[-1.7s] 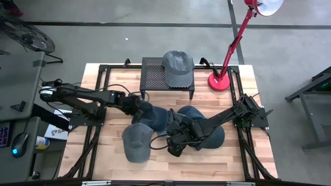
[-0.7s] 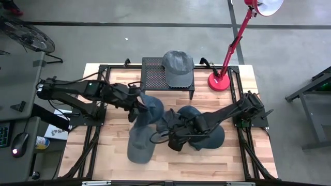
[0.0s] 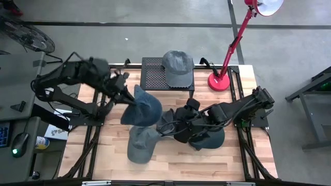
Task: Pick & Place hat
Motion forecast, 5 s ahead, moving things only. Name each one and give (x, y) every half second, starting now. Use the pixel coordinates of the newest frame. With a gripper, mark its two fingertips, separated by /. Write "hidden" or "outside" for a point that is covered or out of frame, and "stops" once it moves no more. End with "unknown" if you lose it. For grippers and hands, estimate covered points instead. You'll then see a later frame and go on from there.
dark blue cap: (142, 108) (143, 104) (144, 100) (146, 96) (147, 96) (146, 99) (145, 103) (148, 96) (158, 81) (176, 64) (182, 60)
robot's left gripper: (137, 103)/(136, 104) (139, 87)/(139, 88) (144, 78)/(144, 79) (144, 87)/(144, 88) (149, 88)/(148, 89) (152, 91)/(151, 92) (152, 90)/(151, 91) (150, 59)/(150, 70) (138, 58)/(141, 68) (142, 54)/(147, 64) (148, 45)/(153, 56)
robot's right gripper: (173, 122)/(177, 113) (170, 113)/(174, 104) (169, 107)/(174, 99) (156, 97)/(160, 89) (153, 99)/(157, 91) (152, 102)/(156, 95) (153, 100)/(153, 100) (158, 95)/(158, 95) (166, 81)/(166, 81) (184, 66)/(184, 66) (191, 61)/(191, 61)

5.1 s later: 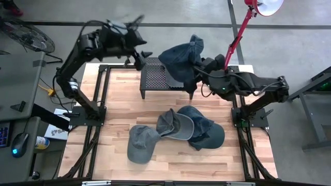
dark blue cap: (182, 60) (173, 64) (164, 68) (158, 72) (157, 76) (157, 80) (156, 82) (156, 84) (156, 86) (152, 85) (150, 70)
robot's left gripper: (146, 42)/(152, 52) (152, 46)/(154, 53) (152, 48)/(152, 55) (155, 52)/(157, 59) (158, 60)/(157, 66) (158, 66)/(157, 71) (159, 70)/(159, 75) (160, 74)/(160, 74) (152, 80)/(152, 80) (149, 77)/(149, 77) (146, 61)/(146, 61)
robot's right gripper: (190, 62)/(190, 62) (180, 64)/(180, 64) (169, 71)/(169, 71) (164, 73)/(164, 72) (163, 81)/(163, 81) (165, 82)/(165, 82) (165, 83)/(165, 83) (166, 84)/(166, 84) (164, 89)/(165, 87) (166, 92)/(169, 88) (170, 88)/(172, 85)

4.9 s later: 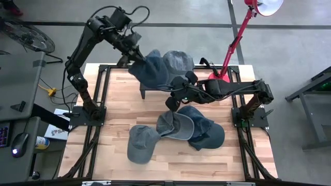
robot's left gripper: (145, 63)/(145, 63) (148, 60)/(148, 60) (151, 61)/(151, 61) (155, 57)/(155, 57) (154, 61)/(154, 61) (153, 61)/(153, 61) (154, 62)/(154, 62) stops
robot's right gripper: (169, 89)/(172, 85) (171, 87)/(174, 84) (172, 86)/(175, 82) (174, 81)/(178, 78) (175, 71)/(178, 68) (167, 75)/(168, 71) (161, 61)/(162, 56) (163, 60)/(163, 56) (162, 60)/(162, 56) (159, 61)/(159, 56) (159, 60)/(159, 59)

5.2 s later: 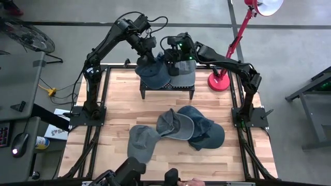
robot's left gripper: (155, 63)/(155, 63) (147, 49)/(147, 50) (145, 42)/(145, 43) (145, 44)/(145, 45) (145, 44)/(145, 45) (146, 46)/(147, 48) (146, 55)/(147, 56) (149, 50)/(150, 51) (150, 52)/(151, 54) (150, 52)/(151, 53) (150, 49)/(151, 51)
robot's right gripper: (159, 59)/(159, 59) (157, 56)/(157, 56) (156, 57)/(156, 57) (159, 53)/(159, 53) (163, 56)/(163, 56) (160, 61)/(160, 61) (163, 66)/(163, 66) (164, 64)/(164, 64) (164, 64)/(164, 63) (168, 58)/(170, 53) (172, 60)/(175, 55)

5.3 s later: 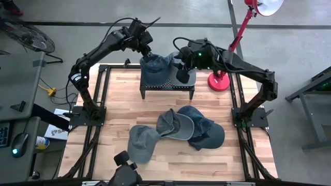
gray cap: (175, 125) (175, 125) (175, 125) (175, 125) (175, 125) (175, 125) (175, 125) (175, 125) (174, 124) (174, 121) (170, 106)
robot's left gripper: (150, 48)/(150, 50) (146, 41)/(147, 42) (145, 42)/(146, 43) (152, 66)/(153, 68) (143, 84)/(144, 86) (142, 96)/(142, 98) (141, 97)/(141, 99) (141, 97)/(141, 99) (141, 97)/(141, 99) (141, 97)/(142, 99) (150, 89)/(150, 91)
robot's right gripper: (172, 64)/(174, 58) (176, 71)/(178, 65) (193, 83)/(193, 76) (199, 105)/(198, 99) (189, 135)/(188, 129) (186, 142)/(185, 136) (182, 145)/(181, 139) (186, 142)/(186, 136) (186, 139)/(186, 138) (187, 132)/(187, 132) (194, 120)/(194, 120)

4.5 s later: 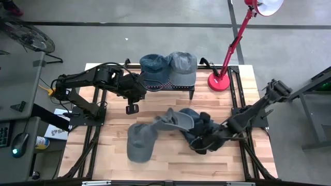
gray cap: (174, 121) (170, 106) (166, 91) (162, 75) (168, 86) (173, 82) (177, 81) (168, 68) (174, 55) (184, 45) (186, 58)
robot's left gripper: (141, 97)/(142, 99) (150, 89)/(150, 91) (153, 73)/(153, 75) (169, 75)/(169, 78) (176, 79)/(176, 82) (179, 62)/(177, 75) (180, 60)/(174, 73) (178, 60)/(172, 74) (174, 69)/(173, 69) (178, 68)/(178, 68) (170, 73)/(170, 73)
robot's right gripper: (187, 132)/(187, 132) (194, 120)/(194, 120) (203, 107)/(203, 106) (207, 100)/(207, 100) (214, 99)/(214, 98) (216, 92)/(216, 92) (218, 87)/(217, 87) (205, 80)/(205, 80) (202, 75)/(202, 75) (201, 83)/(196, 75) (206, 82)/(206, 73)

